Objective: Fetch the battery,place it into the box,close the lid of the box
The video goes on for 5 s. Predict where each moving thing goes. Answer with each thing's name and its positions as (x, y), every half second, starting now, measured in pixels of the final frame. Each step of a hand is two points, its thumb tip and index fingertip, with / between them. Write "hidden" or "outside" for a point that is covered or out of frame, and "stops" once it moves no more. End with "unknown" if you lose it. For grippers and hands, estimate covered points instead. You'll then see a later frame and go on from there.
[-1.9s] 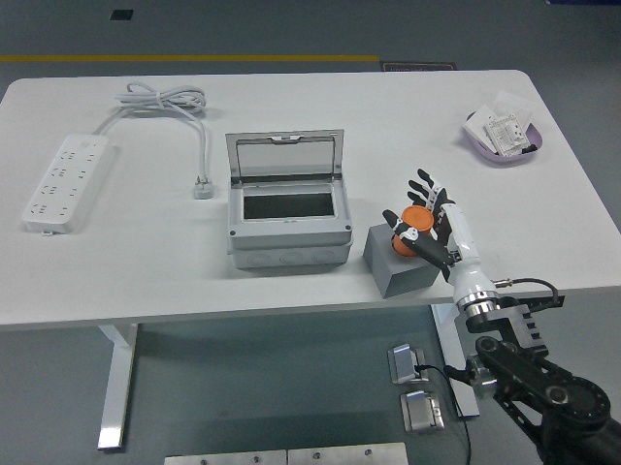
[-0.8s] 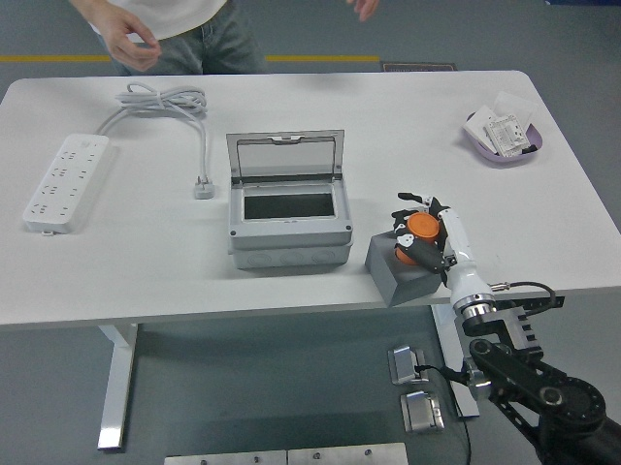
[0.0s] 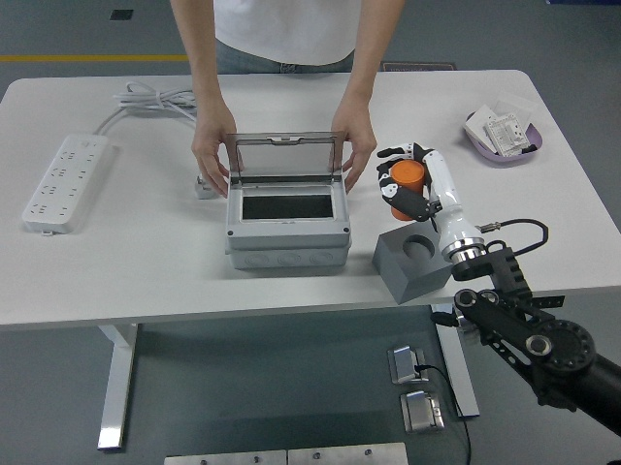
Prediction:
orange cylindrical battery: (407, 190) (309, 188) (303, 186) (299, 183) (294, 199) (307, 210) stops
black and white robot hand: (382, 174)/(378, 154) (277, 185)/(265, 170) (272, 185)/(261, 172) (265, 182)/(255, 161) (251, 189)/(246, 153) (250, 189)/(254, 152) (265, 148)/(272, 113) (288, 114)/(299, 87) (273, 125)/(289, 103) (267, 143)/(285, 122) (267, 172)/(282, 145)
human hand on the left: (234, 155)/(226, 192) (239, 169)/(228, 192) stops

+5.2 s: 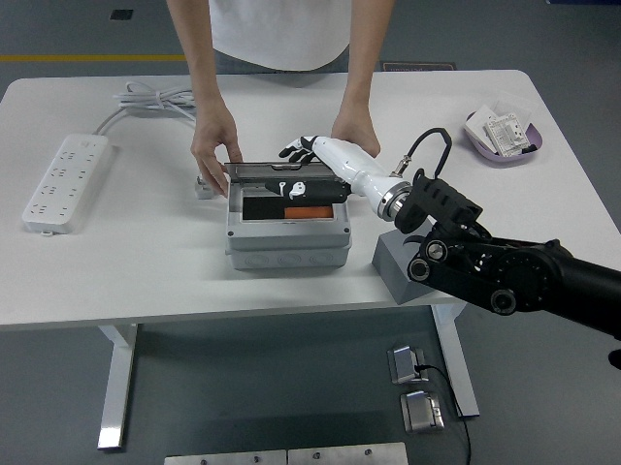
transparent hinged box lid: (285, 174) (288, 203) stops
black and white robot hand: (266, 185)/(280, 155) (269, 209)/(281, 178) (302, 192)/(314, 162) (376, 129)/(390, 102) (515, 108)/(509, 91) (567, 106)/(549, 95) (571, 107)/(553, 97) (570, 108)/(552, 100) (571, 108)/(552, 100) (572, 106)/(552, 99) (577, 105)/(556, 99)
human hand on the left: (239, 168)/(228, 192) (240, 170)/(227, 192) (215, 131)/(206, 169) (64, 57)/(78, 64) outside outside outside outside outside outside outside

